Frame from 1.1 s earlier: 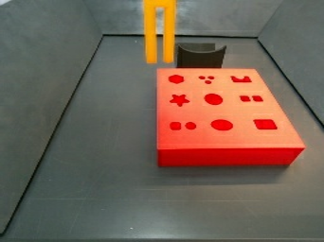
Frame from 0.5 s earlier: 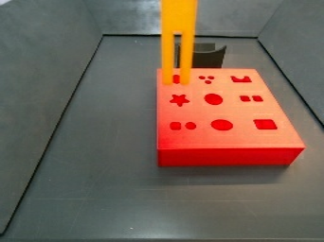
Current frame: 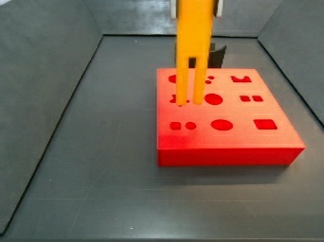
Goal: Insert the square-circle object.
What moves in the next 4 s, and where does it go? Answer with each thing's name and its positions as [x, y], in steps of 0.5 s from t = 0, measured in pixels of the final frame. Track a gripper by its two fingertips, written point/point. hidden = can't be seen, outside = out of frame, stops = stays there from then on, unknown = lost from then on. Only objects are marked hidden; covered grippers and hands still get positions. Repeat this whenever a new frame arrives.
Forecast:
yellow square-circle peg: [193, 47] [202, 59] [195, 67] [190, 71] [186, 76] [187, 83] [189, 87] [181, 96] [179, 109]
gripper: [211, 16]/[178, 18] [220, 28]/[188, 31] [212, 41]/[182, 42] [206, 46]/[176, 47] [201, 51]/[172, 53] [205, 60]/[176, 61] [206, 64]/[177, 64] [195, 77]/[168, 76] [191, 93]/[166, 92]

